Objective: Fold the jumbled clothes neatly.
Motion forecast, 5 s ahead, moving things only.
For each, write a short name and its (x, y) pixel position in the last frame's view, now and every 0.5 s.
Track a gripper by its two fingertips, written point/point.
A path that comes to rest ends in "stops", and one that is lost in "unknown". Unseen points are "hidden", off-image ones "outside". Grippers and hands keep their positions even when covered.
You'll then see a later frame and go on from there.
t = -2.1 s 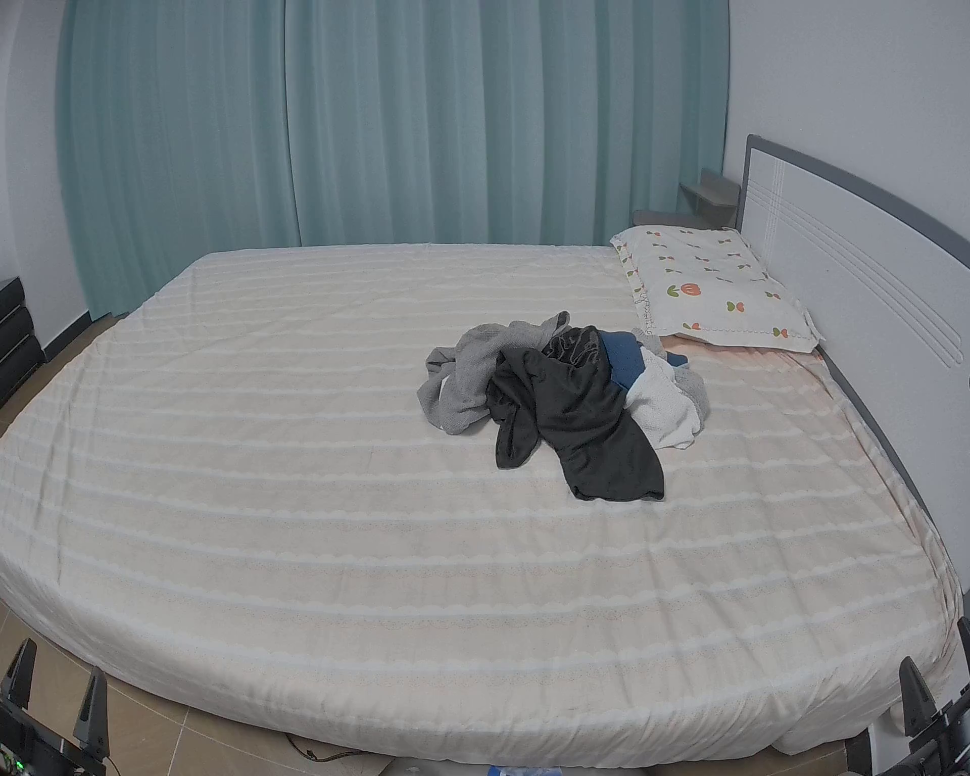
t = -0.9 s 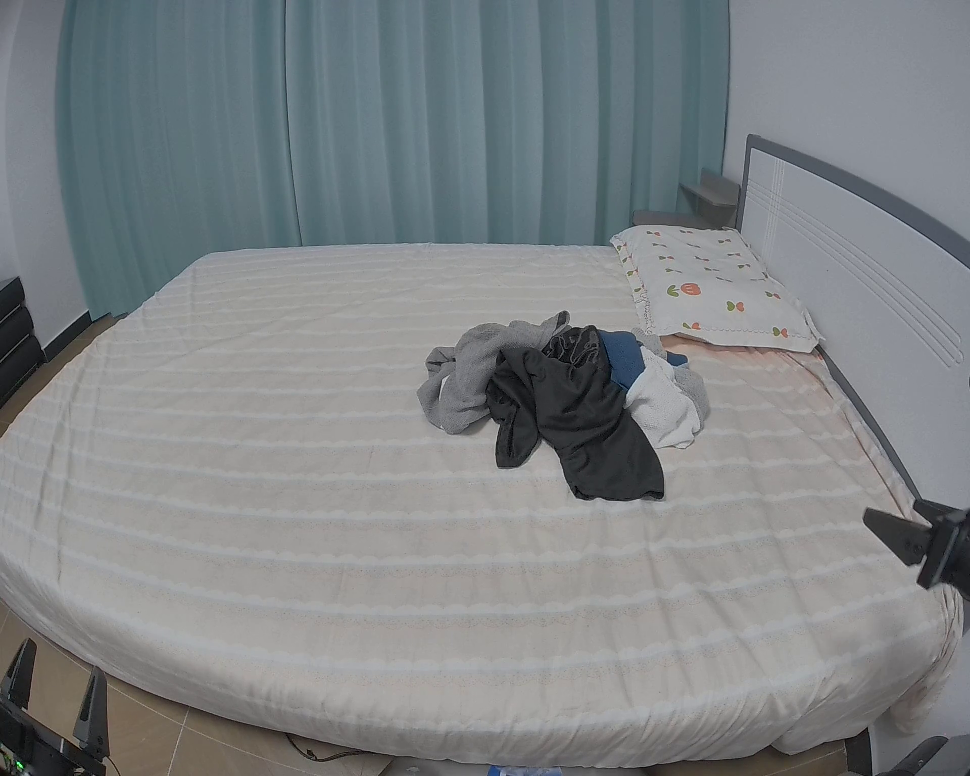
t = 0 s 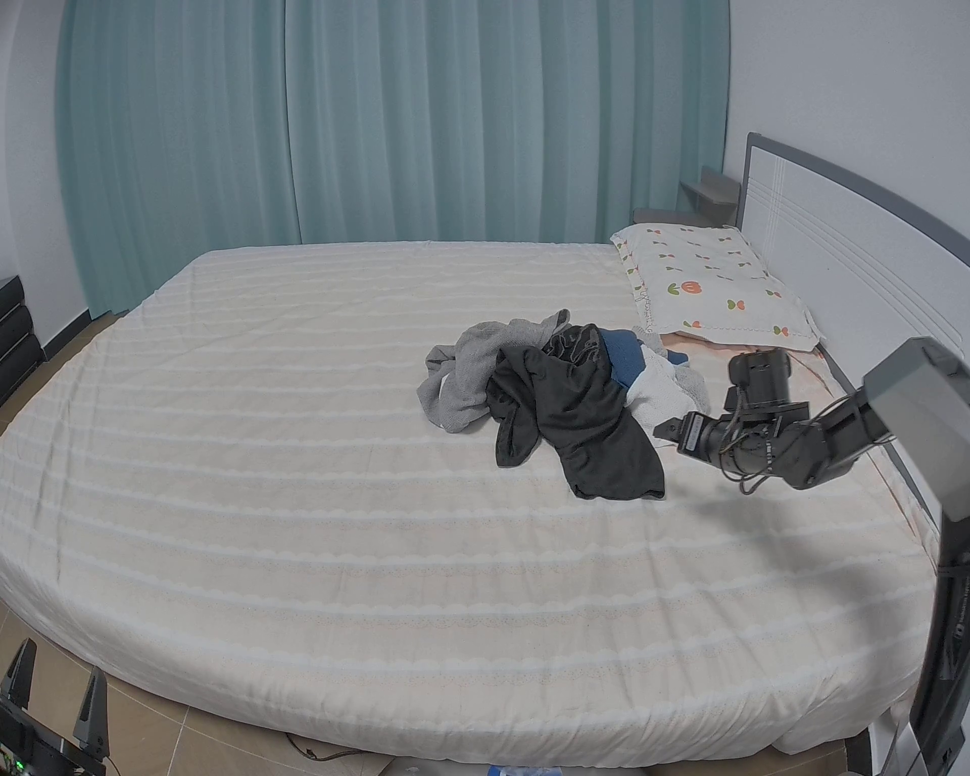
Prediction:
black T-shirt: (574, 420) (574, 420) (575, 421) (581, 427) (592, 435) (614, 442) (632, 441) stops
robot's left gripper: (36, 643)/(101, 671) (36, 643)/(101, 671) (36, 643)/(101, 671) (36, 643)/(101, 671) (36, 643)/(101, 671) (36, 643)/(101, 671) (36, 642)/(103, 673) outside/(49, 612) (129, 584)/(196, 636) (290, 569)/(367, 601) (469, 569)/(552, 580)
robot's right gripper: (658, 431)/(712, 452) (615, 458)/(665, 480) (626, 472)/(633, 476) (651, 480)/(654, 482) (673, 483)/(676, 486) (682, 365)/(684, 368) (713, 305)/(715, 309) (717, 306)/(719, 310) (715, 306)/(716, 311) (716, 301)/(718, 306) (716, 292)/(718, 296)

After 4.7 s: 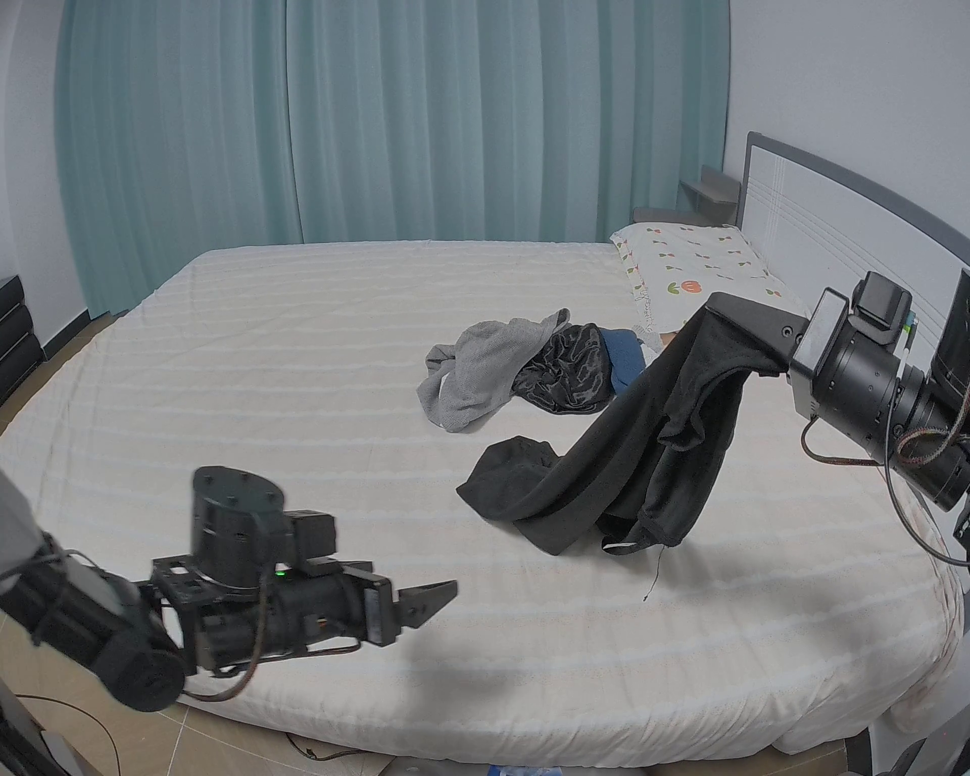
black T-shirt: (630, 440) (634, 433) (637, 426) (637, 420) (637, 418) (650, 442) (600, 392) (547, 397) (534, 477) (534, 510) (541, 510)
robot's left gripper: (367, 569)/(449, 588) (495, 563)/(575, 569) (533, 547)/(602, 547) (525, 497)/(590, 488) (538, 475)/(554, 472) (516, 482)/(521, 481) (437, 391)/(442, 388) (373, 295)/(377, 291) (392, 427)/(396, 422) (399, 488)/(403, 484) (398, 490)/(402, 486)
robot's right gripper: (716, 297)/(718, 301) (718, 288)/(720, 292) (715, 276)/(717, 281) (721, 266)/(722, 271) (722, 267)/(723, 272) (737, 279)/(739, 284) (758, 224)/(759, 228) (753, 242)/(755, 246) (712, 369)/(714, 372) (685, 426)/(687, 430) (682, 435)/(684, 438)

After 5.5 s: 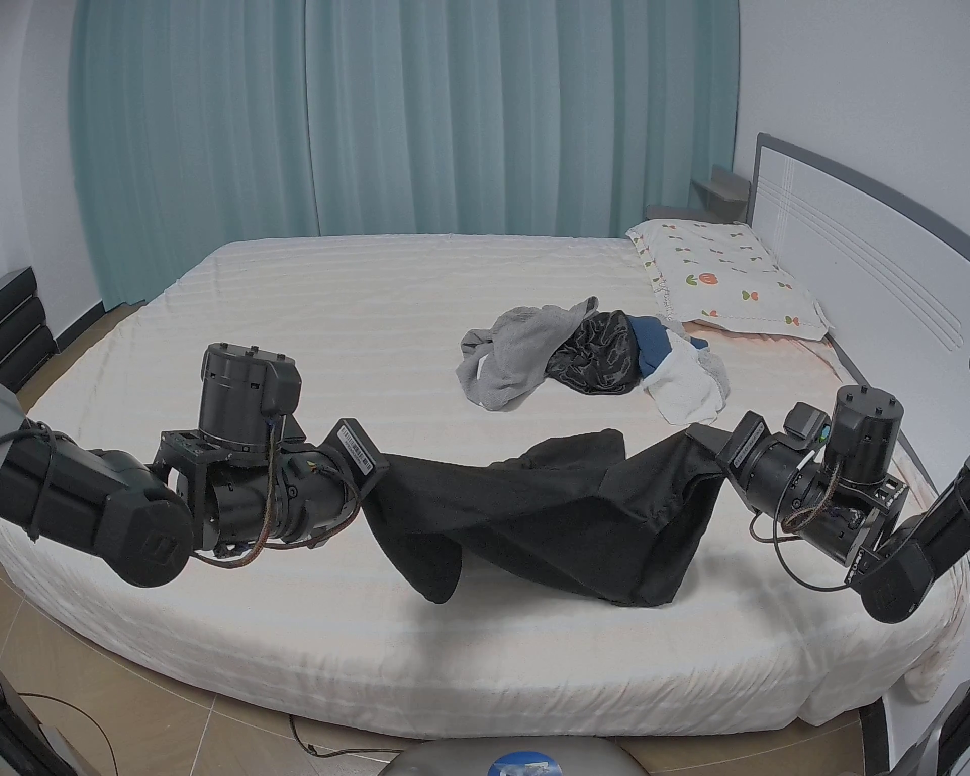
black T-shirt: (550, 512) (542, 518) (531, 517) (521, 515) (522, 512) (523, 508) (525, 488) (547, 408) (546, 414) (525, 469) (503, 524)
robot's left gripper: (390, 480)/(394, 476) (383, 480)/(387, 475) (373, 475)/(377, 471) (362, 468)/(366, 463) (354, 464)/(357, 460) (351, 470)/(355, 465) (343, 456)/(347, 451) (334, 348)/(338, 342) (369, 341)/(372, 335) (398, 379)/(401, 375) (408, 438)/(411, 434)
robot's right gripper: (692, 428)/(695, 431) (691, 420)/(694, 423) (685, 403)/(688, 406) (686, 400)/(689, 403) (683, 404)/(687, 407) (696, 413)/(699, 416) (757, 373)/(759, 377) (825, 200)/(827, 205) (748, 179)/(750, 183) (679, 250)/(682, 253) (637, 351)/(648, 360)

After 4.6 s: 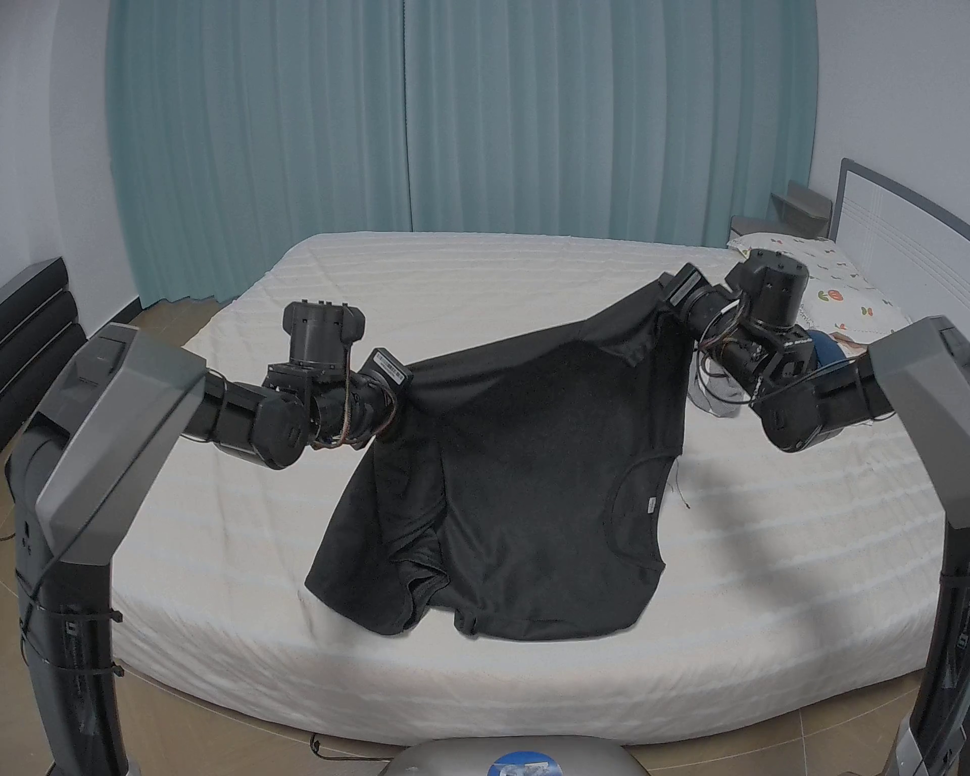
black T-shirt: (518, 485) (497, 538) (490, 530) (490, 536) (491, 542) (491, 544) (491, 544) (493, 544) (527, 550) stops
robot's left gripper: (402, 397)/(405, 393) (403, 453)/(417, 436) (344, 427)/(373, 370) (339, 497)/(384, 450) (328, 530)/(377, 481) (315, 568)/(359, 513) (308, 588)/(347, 528) (303, 596)/(345, 537) (316, 613)/(363, 559) (352, 627)/(415, 585) (371, 647)/(438, 611)
robot's right gripper: (666, 278)/(669, 282) (620, 369)/(652, 396) (663, 372)/(698, 414) (657, 431)/(693, 471) (643, 467)/(683, 505) (649, 562)/(695, 591) (619, 598)/(667, 621) (649, 618)/(652, 620) (711, 607)/(714, 608) (716, 604)/(718, 606) (689, 591)/(732, 614)

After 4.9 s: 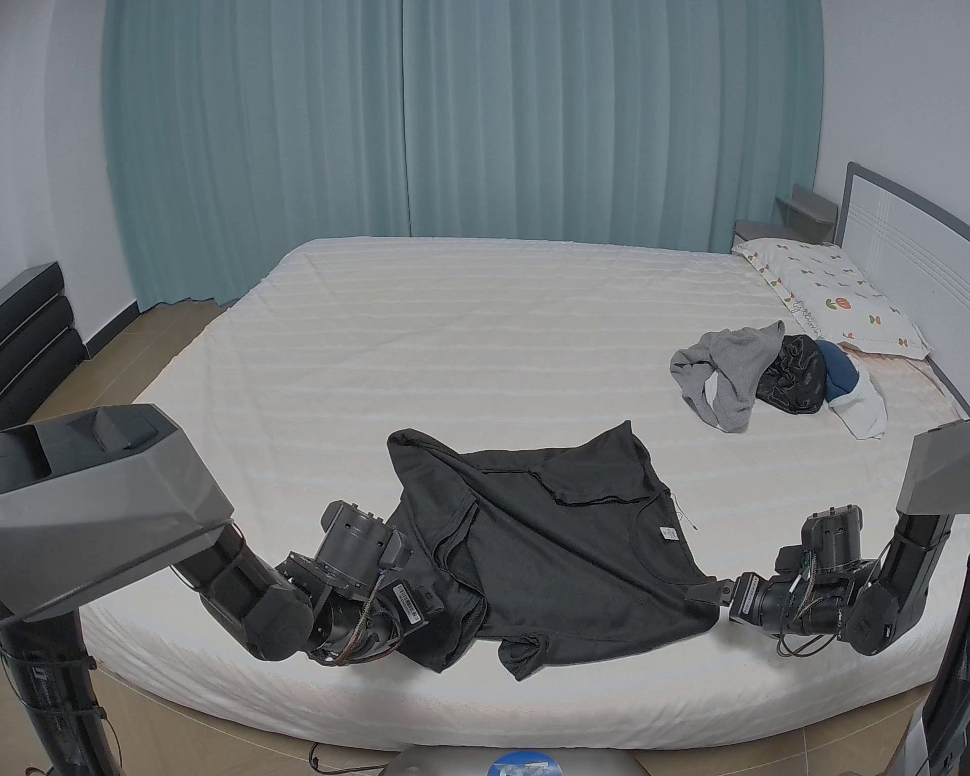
black T-shirt: (532, 550) (532, 550) (531, 548) (523, 544) (512, 546) (508, 549) stops
robot's left gripper: (370, 644)/(436, 608) (380, 632)/(427, 607) (371, 590)/(374, 587) (313, 527)/(314, 522) (281, 550)/(283, 546) (251, 584)/(288, 524) (303, 522)/(356, 471) (372, 523)/(443, 512) (387, 534)/(457, 534) (410, 528)/(414, 528) (370, 478)/(374, 477)
robot's right gripper: (690, 592)/(732, 614) (689, 591)/(732, 614) (682, 599)/(726, 621) (668, 607)/(713, 628) stops

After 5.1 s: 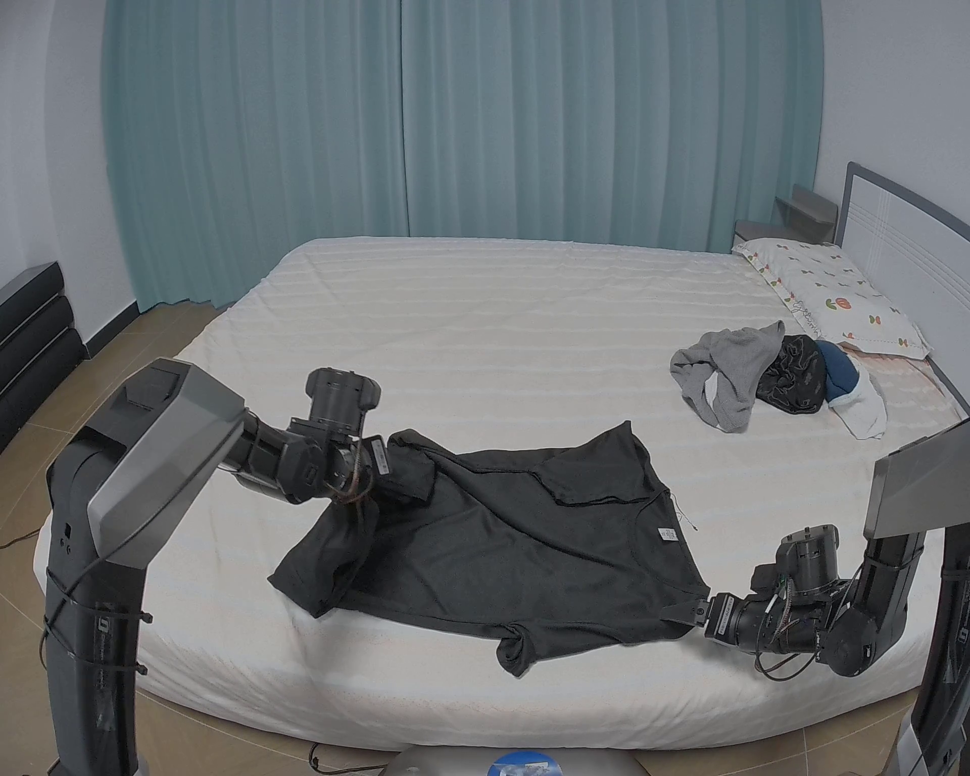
black T-shirt: (502, 543) (485, 538) (477, 537) (476, 537) (476, 537) (476, 537) (474, 534) stops
robot's left gripper: (353, 466)/(356, 465) (287, 445)/(289, 443) (260, 472)/(296, 431) (271, 444)/(308, 391) (348, 478)/(395, 429) (351, 497)/(399, 455) (302, 431)/(343, 390) (261, 394)/(296, 351) (280, 397)/(308, 345) (283, 390)/(302, 332) (296, 455)/(323, 396)
robot's right gripper: (663, 612)/(708, 631) (663, 612)/(709, 631) (664, 612)/(709, 632) (664, 613)/(709, 632) (663, 613)/(708, 632) (663, 613)/(708, 632) (663, 612)/(708, 632) (663, 613)/(708, 632) (663, 603)/(706, 627) (662, 587)/(701, 614) (659, 593)/(699, 619)

